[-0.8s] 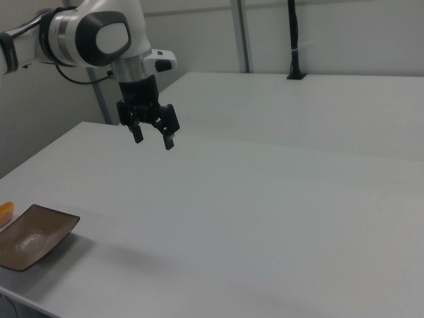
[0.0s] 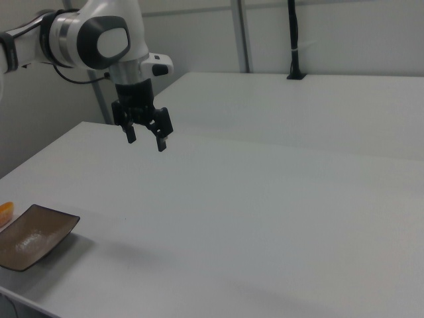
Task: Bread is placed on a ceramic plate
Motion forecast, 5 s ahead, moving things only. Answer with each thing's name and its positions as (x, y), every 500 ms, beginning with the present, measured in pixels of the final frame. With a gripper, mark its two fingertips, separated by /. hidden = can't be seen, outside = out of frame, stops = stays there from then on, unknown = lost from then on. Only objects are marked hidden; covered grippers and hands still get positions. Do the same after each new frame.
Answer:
orange bread roll: (1, 215) (1, 215) (1, 215) (1, 215) (1, 215) (1, 215) (2, 214) (9, 208) (15, 203) (21, 207) (27, 223)
gripper: (163, 150)/(135, 143) (116, 138)/(92, 130) (57, 152)/(36, 145) (22, 183)/(0, 177) (3, 209)/outside (2, 214)/outside outside outside (19, 195)/(12, 195) (29, 204)/(9, 208) (32, 199)/(9, 203)

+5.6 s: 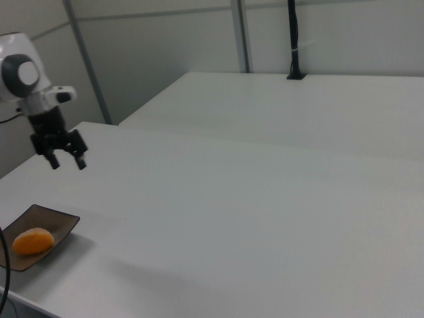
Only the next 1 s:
gripper: (83, 169)/(58, 168) (153, 156)/(128, 149) (172, 148)/(146, 140)

